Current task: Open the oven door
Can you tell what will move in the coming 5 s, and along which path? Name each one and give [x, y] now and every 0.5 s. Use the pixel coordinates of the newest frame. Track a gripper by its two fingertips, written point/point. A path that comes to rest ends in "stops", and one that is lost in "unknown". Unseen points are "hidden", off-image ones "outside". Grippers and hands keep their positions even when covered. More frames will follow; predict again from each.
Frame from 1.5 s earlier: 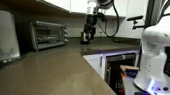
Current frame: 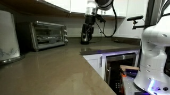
gripper: [89, 39]/[84, 39] [82, 37]/[77, 38] [77, 34]/[72, 35] [76, 26]/[71, 27] [75, 25]/[70, 27] [70, 15]/[64, 14] [65, 21]/[58, 19] [64, 20]/[58, 18] [62, 17]/[57, 16] [59, 13]/[56, 11] [60, 14]/[55, 12]

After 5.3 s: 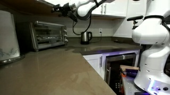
toaster oven glass door: [50, 35] [50, 35] [50, 35] [50, 35] [50, 35] [50, 35] [51, 35] [52, 36] [54, 37] stops
gripper: [58, 16]/[52, 12] [56, 19]/[51, 16] [53, 18]/[49, 15] [48, 20]/[48, 20] [48, 22]/[48, 22] [48, 22]/[48, 22] [51, 23]/[51, 23] [54, 25]/[54, 25] [57, 29]/[57, 29] [58, 30]/[58, 30] [60, 31]/[60, 31]

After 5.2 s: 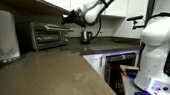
toaster oven glass door: [54, 37] [54, 37] [54, 37] [54, 37] [54, 37] [54, 37] [55, 38] [56, 39] [57, 40] stops
gripper: [62, 24]/[62, 24] [59, 10]/[59, 10] [57, 11]/[56, 11] [55, 20]/[55, 20] [55, 25]/[55, 25] [56, 29]/[56, 29] [57, 32]/[57, 32] [58, 36]/[58, 36] [61, 37]/[61, 37] [62, 38]/[62, 38] [62, 39]/[62, 39]

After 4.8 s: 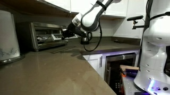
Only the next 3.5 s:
toaster oven glass door: [57, 41] [57, 41] [57, 41] [57, 41] [57, 41] [57, 42] [59, 44] [59, 47]
gripper: [62, 39]/[62, 39] [63, 38]/[63, 38] [66, 34]/[66, 34] [65, 33]/[65, 33] [63, 35]/[63, 35] [63, 36]/[63, 36] [59, 43]/[59, 43] [59, 46]/[59, 46]

